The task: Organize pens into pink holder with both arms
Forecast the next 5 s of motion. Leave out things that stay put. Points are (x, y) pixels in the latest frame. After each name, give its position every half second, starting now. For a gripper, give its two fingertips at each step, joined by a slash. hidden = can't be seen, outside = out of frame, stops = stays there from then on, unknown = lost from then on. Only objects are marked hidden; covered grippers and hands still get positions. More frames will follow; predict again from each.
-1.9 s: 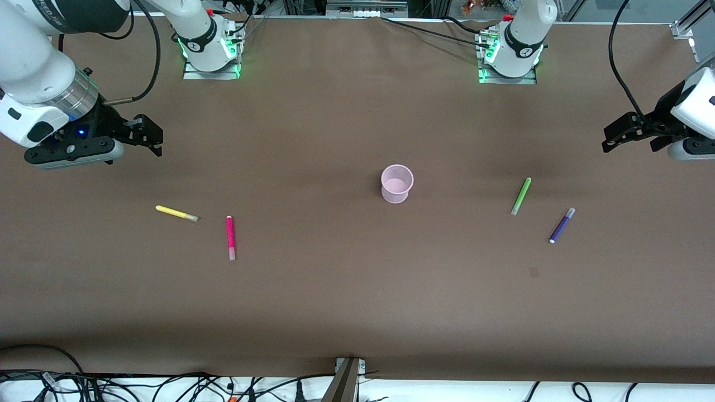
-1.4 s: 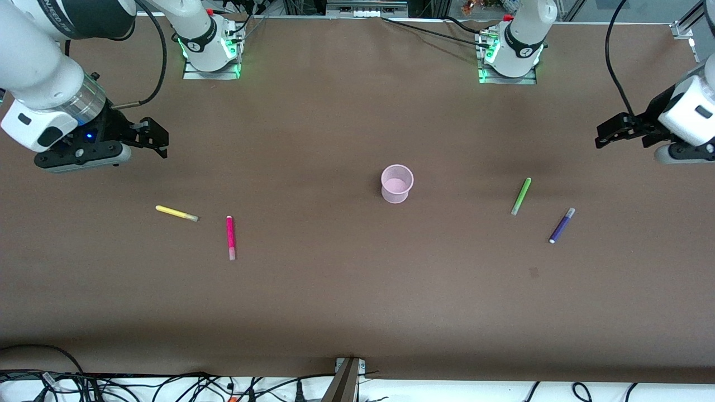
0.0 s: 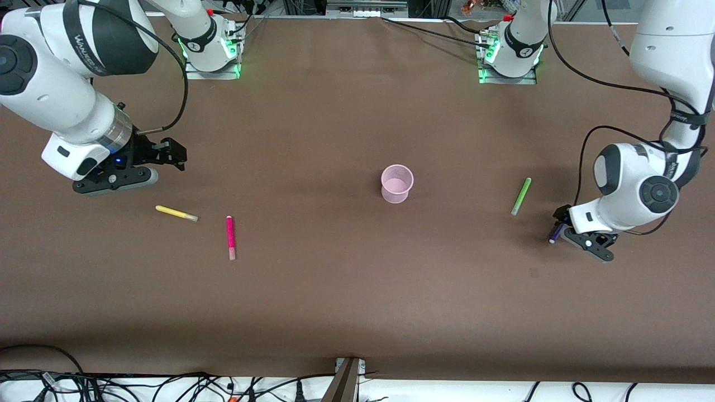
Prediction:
pink pen: (231, 238) (231, 238) (231, 238) (231, 238) (230, 238) (229, 237) (227, 237) (225, 226) (222, 206) (216, 182) (225, 167)
purple pen: (562, 226) (562, 226) (562, 226) (560, 234) (531, 231) (474, 216) (418, 200) (391, 184) stops
robot's left gripper: (558, 224)/(586, 241) (547, 226)/(569, 241) (554, 233)/(559, 236) (552, 236)/(557, 240) (504, 239)/(508, 244) (421, 206)/(425, 212) (398, 199)/(401, 205) (380, 177)/(382, 183) (382, 178)/(383, 184) (381, 170)/(386, 191) (417, 164)/(423, 198)
robot's right gripper: (140, 176)/(181, 168) (158, 184)/(197, 175) (174, 207)/(210, 200) (207, 234)/(237, 228) (218, 229)/(241, 225) (220, 225)/(236, 222) (223, 224)/(228, 223) (222, 208)/(228, 207) (216, 185)/(222, 185) (205, 156)/(212, 158) (224, 148)/(230, 151)

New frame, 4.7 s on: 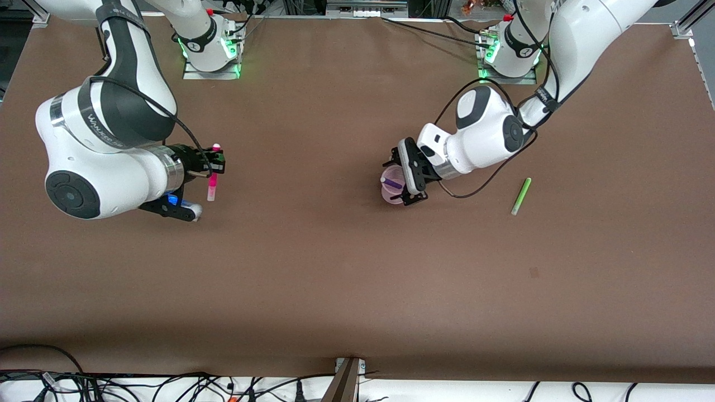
pink pen: (213, 173) (231, 164) (300, 161) (366, 159) (403, 159) (409, 161) (409, 167) (409, 173) (405, 177) (399, 179) (399, 179)
robot's left gripper: (384, 168)/(391, 197) (443, 160)/(447, 195) (496, 168)/(504, 202) (528, 172)/(555, 201) (572, 174)/(612, 196) (615, 171)/(660, 179) (618, 146)/(665, 147) (615, 153)/(661, 154) (615, 153)/(661, 154) (609, 153)/(655, 154) (609, 154)/(655, 155)
robot's right gripper: (213, 152)/(220, 154) (235, 144)/(241, 147) (304, 143)/(309, 147) (382, 141)/(386, 146) (421, 143)/(423, 148) (420, 146)/(422, 152) (420, 157)/(422, 163) (422, 161)/(424, 167) (420, 163)/(422, 171) (419, 163)/(423, 177) (407, 163)/(421, 188)

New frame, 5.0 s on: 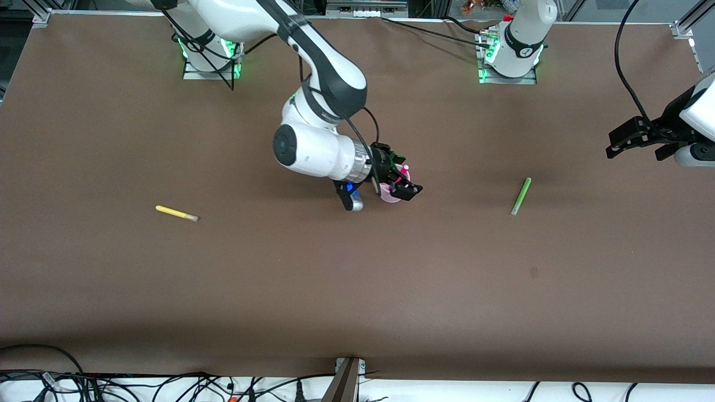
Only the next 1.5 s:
robot's right gripper: (404, 163)/(419, 189) (337, 176)/(362, 195) (229, 152)/(259, 159) (158, 127)/(196, 123)

